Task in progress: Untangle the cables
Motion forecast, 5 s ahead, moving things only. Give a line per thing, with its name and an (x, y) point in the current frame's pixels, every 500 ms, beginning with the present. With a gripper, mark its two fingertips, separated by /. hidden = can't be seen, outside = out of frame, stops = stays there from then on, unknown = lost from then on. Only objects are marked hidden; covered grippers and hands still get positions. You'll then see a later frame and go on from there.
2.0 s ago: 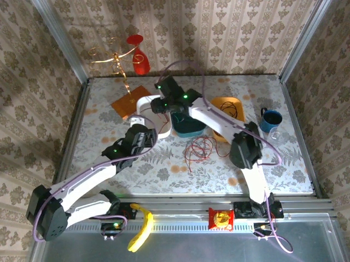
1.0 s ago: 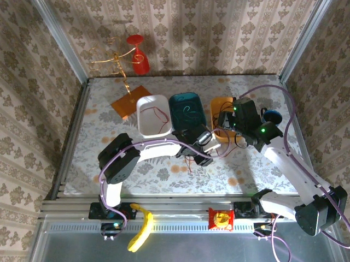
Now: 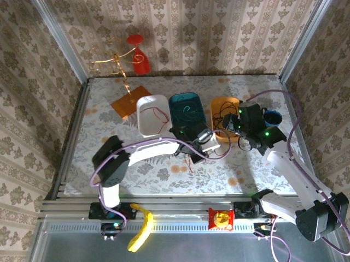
red cable: (202, 148) (214, 131) (195, 116) (171, 109) (161, 116) (155, 120) stops
red cable: (206, 153) (222, 148) (216, 148) (208, 153) (208, 153) (208, 153) (208, 153) (210, 156) (209, 152) (180, 123) (157, 113)
robot's left gripper: (203, 155)/(203, 155) (209, 131)/(210, 131) (194, 121)/(195, 121) (167, 101)/(168, 101) (154, 111)/(160, 113) (184, 118)/(195, 131) (202, 140)/(210, 154) (209, 147)/(210, 149) (211, 138)/(212, 139) (174, 108)/(175, 109) (153, 100)/(153, 101)

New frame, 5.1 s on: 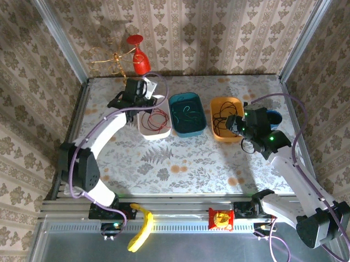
red cable: (153, 112) (152, 111) (157, 120) (156, 118) (156, 117) (160, 114) stops
robot's left gripper: (152, 100)/(152, 100) (144, 99)/(145, 99) (160, 107)/(160, 107) (149, 104)/(149, 104) (152, 105)/(162, 110) (133, 93)/(155, 97) (81, 135)/(102, 127) (92, 137)/(111, 132) (97, 125)/(116, 122) (101, 128)/(120, 126) (101, 126)/(120, 124)
robot's right gripper: (230, 120)/(237, 122) (230, 121)/(238, 123) (230, 121)/(238, 124) (231, 122)/(238, 125) (231, 122)/(239, 124) (237, 121)/(249, 124) (234, 128)/(255, 127) (233, 124)/(253, 123) stops

